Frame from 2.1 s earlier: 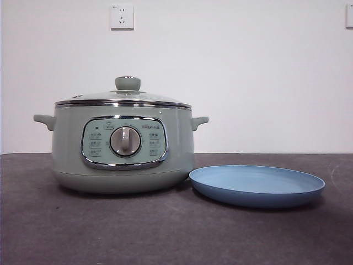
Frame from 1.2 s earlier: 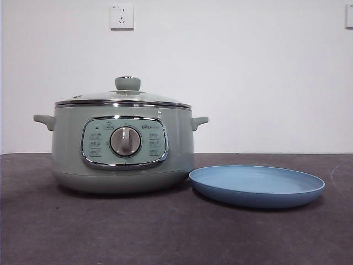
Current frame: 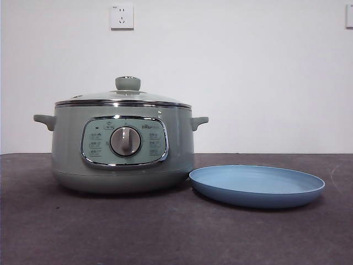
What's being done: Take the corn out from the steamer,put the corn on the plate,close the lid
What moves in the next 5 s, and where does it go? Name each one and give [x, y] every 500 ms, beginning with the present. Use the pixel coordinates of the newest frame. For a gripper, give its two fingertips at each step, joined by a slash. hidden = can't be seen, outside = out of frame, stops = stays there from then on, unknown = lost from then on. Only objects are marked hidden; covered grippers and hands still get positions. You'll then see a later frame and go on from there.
glass lid with green knob: [124, 97] [124, 97] [124, 97] [124, 97] [124, 97] [124, 97] [124, 97] [124, 97] [123, 96] [123, 90] [121, 52]
left gripper: outside outside outside outside [69, 18]/[101, 3] [100, 53]/[134, 41] [112, 83]/[147, 78] [115, 89]/[145, 87] [121, 90]/[141, 88] [121, 82]/[141, 81] [121, 45]/[142, 44]

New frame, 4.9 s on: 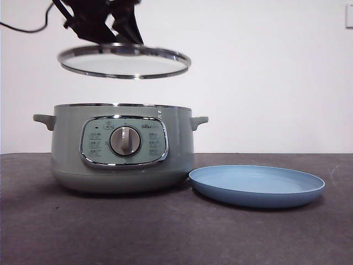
glass lid with green knob: [125, 59] [97, 0] hidden hidden hidden hidden hidden hidden hidden hidden hidden
yellow corn cob: hidden hidden hidden hidden hidden hidden hidden hidden hidden [136, 102] [227, 4]
right gripper: outside outside outside [292, 0]/[326, 2] [226, 0]/[262, 17] [141, 21]/[181, 57] [111, 82]/[153, 96] [109, 123]/[151, 127] [118, 145]/[139, 144] [122, 107]/[148, 105] [209, 8]/[227, 13]

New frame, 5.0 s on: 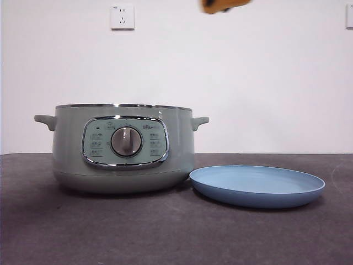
glass lid with green knob: hidden hidden hidden hidden [72, 3] [96, 36] [117, 72] [123, 93] [124, 96] stops
yellow corn cob: [226, 1] [252, 68] [260, 135] [255, 169] [253, 178] stops
left gripper: outside outside outside outside outside [101, 29]/[126, 28] [114, 58]/[136, 57] [122, 85]/[142, 84] [122, 90]/[143, 88] [121, 90]/[141, 88] [113, 89]/[144, 87]
right gripper: [208, 5]/[226, 10] [230, 76]/[248, 80] [235, 141]/[258, 142] [226, 171]/[259, 170] [238, 102]/[282, 113] [287, 18]/[327, 30] outside outside outside outside outside

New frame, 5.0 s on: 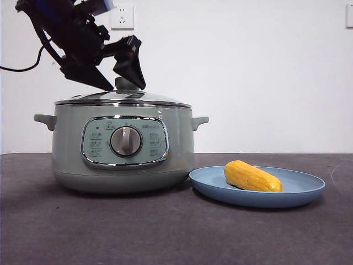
left gripper: [113, 89]/[144, 87] [92, 44]/[125, 37] [25, 30]/[51, 21] [0, 12]/[29, 3] outside outside outside outside outside outside outside

